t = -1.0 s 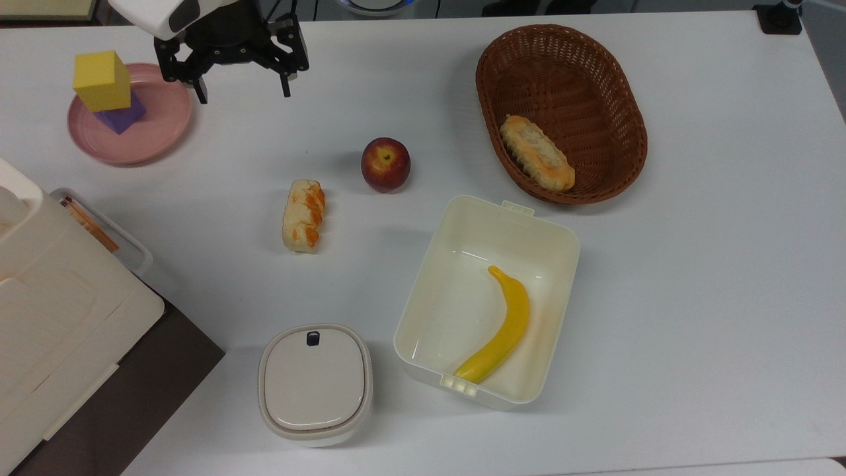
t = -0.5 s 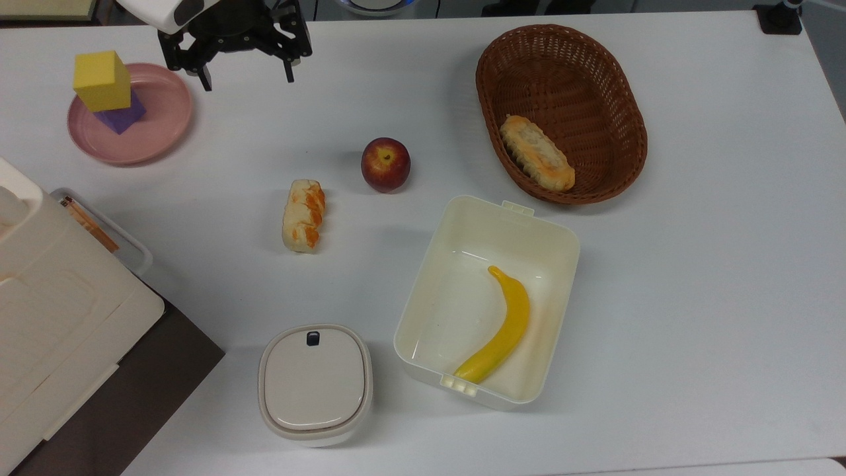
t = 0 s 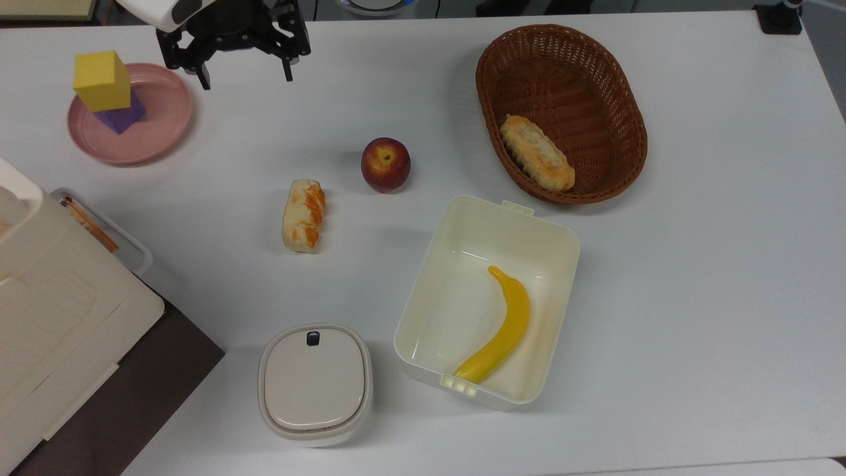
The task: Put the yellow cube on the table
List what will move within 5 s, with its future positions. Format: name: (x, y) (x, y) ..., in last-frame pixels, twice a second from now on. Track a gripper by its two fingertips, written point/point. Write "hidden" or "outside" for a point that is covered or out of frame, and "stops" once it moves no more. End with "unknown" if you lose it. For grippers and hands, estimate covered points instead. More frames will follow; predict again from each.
yellow cube: (102, 81) (102, 81) (102, 81) (102, 81) (102, 81) (102, 81) (102, 81) (99, 84) (100, 87) (131, 102) (198, 147)
gripper: (210, 83)/(284, 74) (210, 80)/(284, 71) (188, 63)/(262, 57) (100, 34)/(173, 30) (49, 22)/(117, 16) (55, 43)/(116, 34) (62, 68)/(119, 60) (74, 73)/(114, 67) (69, 69)/(101, 64) (113, 91)/(146, 85) (172, 119)/(210, 113)

